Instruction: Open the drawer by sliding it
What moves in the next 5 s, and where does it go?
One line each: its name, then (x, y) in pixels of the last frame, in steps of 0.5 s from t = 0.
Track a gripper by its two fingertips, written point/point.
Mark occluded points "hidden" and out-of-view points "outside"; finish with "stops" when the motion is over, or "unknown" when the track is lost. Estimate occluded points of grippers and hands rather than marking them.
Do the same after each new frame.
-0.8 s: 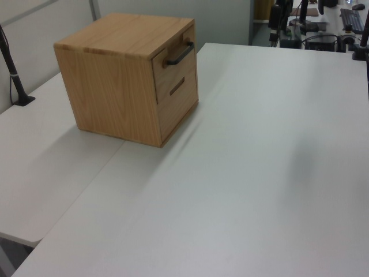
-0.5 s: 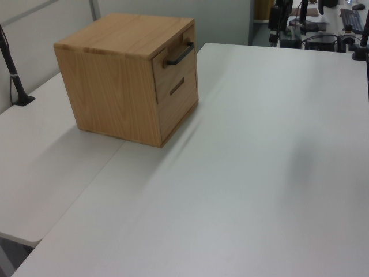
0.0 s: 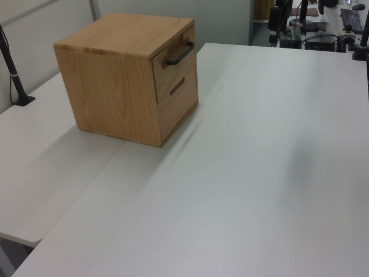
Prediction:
wooden drawer with black handle: (141, 62) (141, 62) (141, 62) (141, 62) (141, 62) (141, 62) (141, 62) (148, 63) (166, 65) (192, 68) (207, 71)
gripper: (281, 32)/(273, 43) (281, 32)/(272, 43) (267, 37)/(249, 45) (228, 49)/(203, 40) (200, 54)/(181, 42) (191, 59)/(176, 48) (185, 57)/(181, 54) (187, 57)/(183, 54) (217, 61)/(212, 58) (248, 63)/(242, 62) (264, 63)/(258, 63)

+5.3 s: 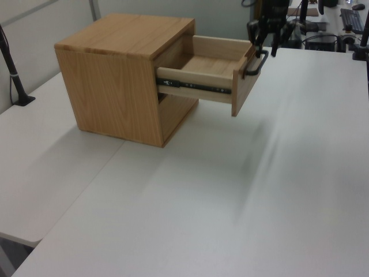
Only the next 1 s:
gripper: (272, 56)/(258, 56) (288, 33)/(261, 35) (289, 25)/(277, 34)

